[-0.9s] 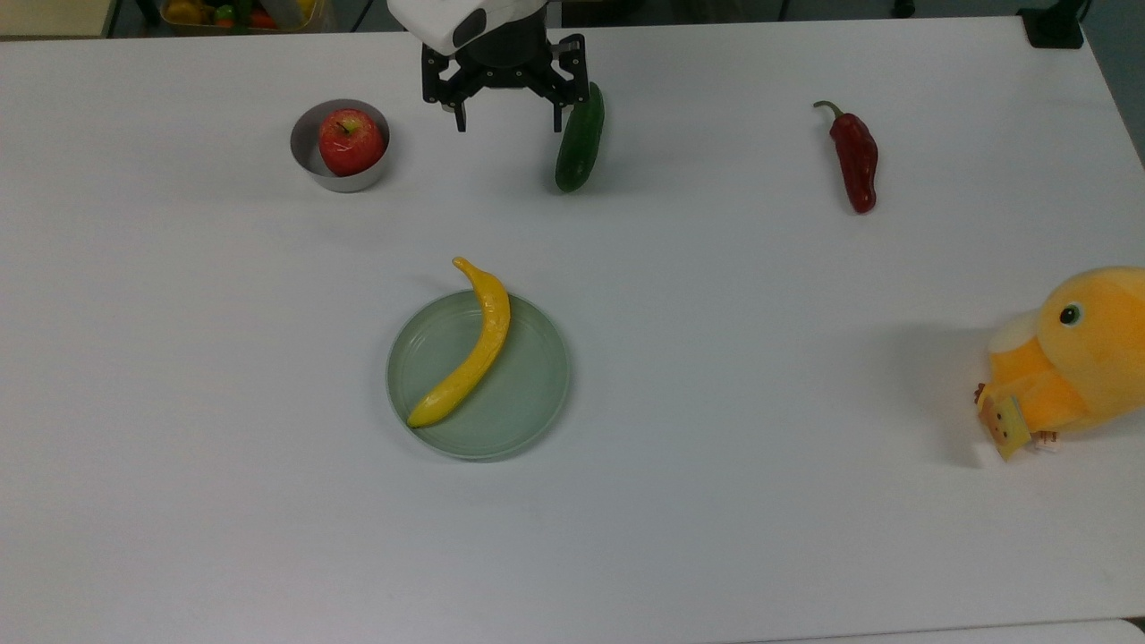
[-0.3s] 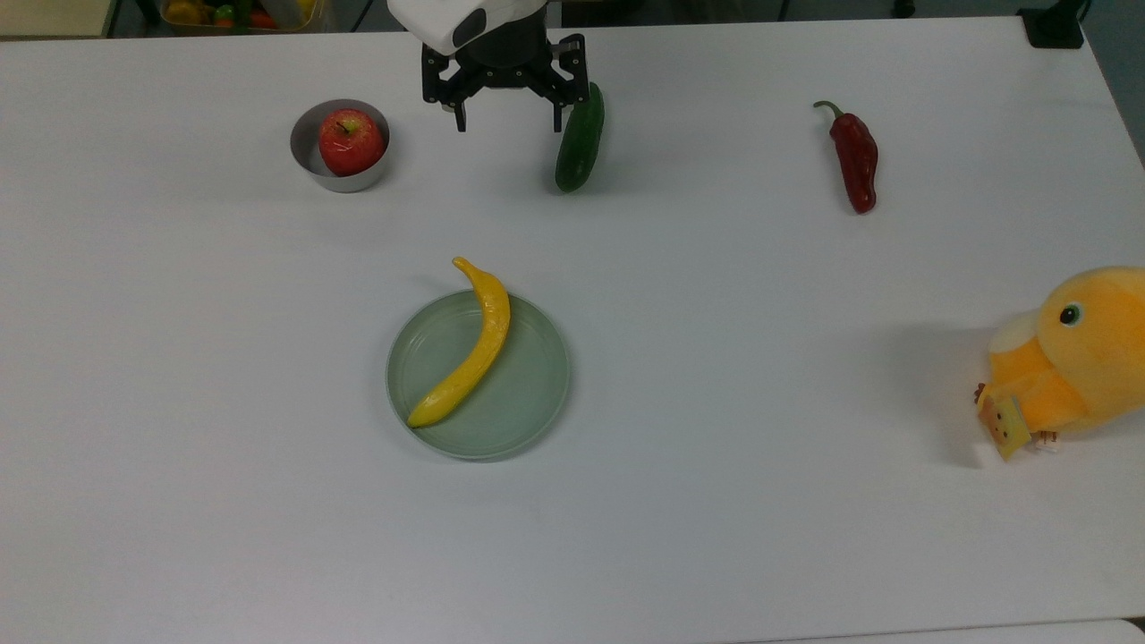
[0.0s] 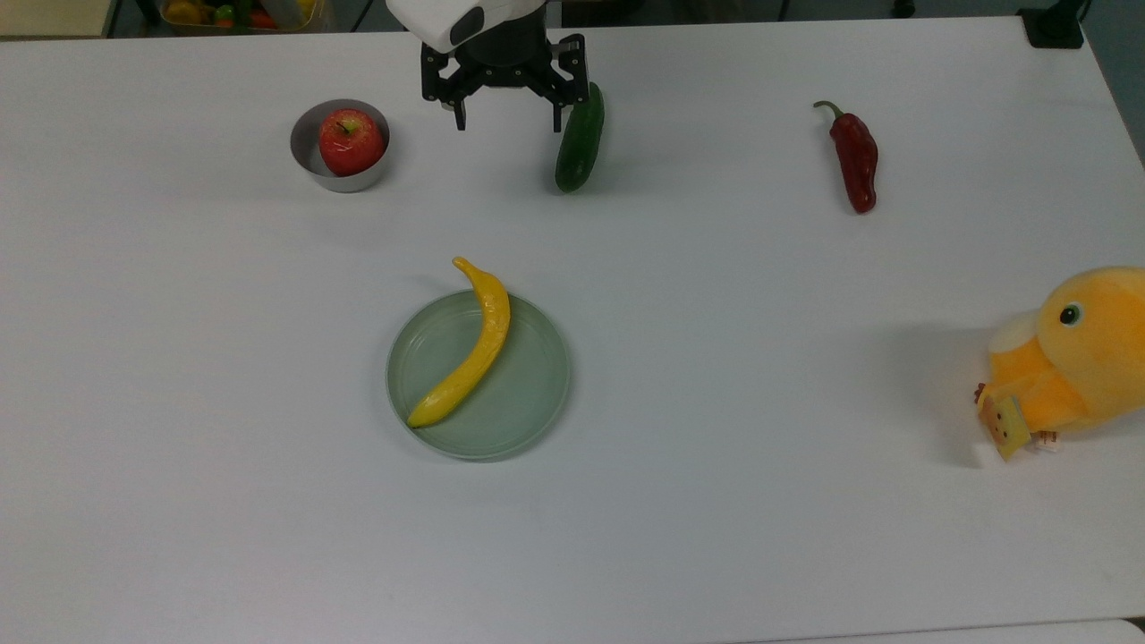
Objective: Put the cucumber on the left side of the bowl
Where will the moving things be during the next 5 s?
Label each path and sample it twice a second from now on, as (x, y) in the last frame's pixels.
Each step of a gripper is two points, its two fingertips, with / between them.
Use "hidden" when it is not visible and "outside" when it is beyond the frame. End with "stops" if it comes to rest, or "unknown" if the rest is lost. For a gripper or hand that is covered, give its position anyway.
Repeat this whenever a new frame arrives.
green cucumber: (580, 138) (580, 138) (580, 138) (580, 138) (582, 140) (542, 144) (482, 146) (448, 152) (442, 160) stops
gripper: (466, 123)/(553, 123) (496, 119)/(581, 121) (511, 89)/(588, 92) (539, 117)/(609, 120) (559, 141)/(608, 142) (533, 149)/(567, 152) (461, 154)/(495, 156) (433, 156)/(468, 160) (406, 149)/(476, 159) (423, 160)/(497, 172) (441, 124)/(526, 137)

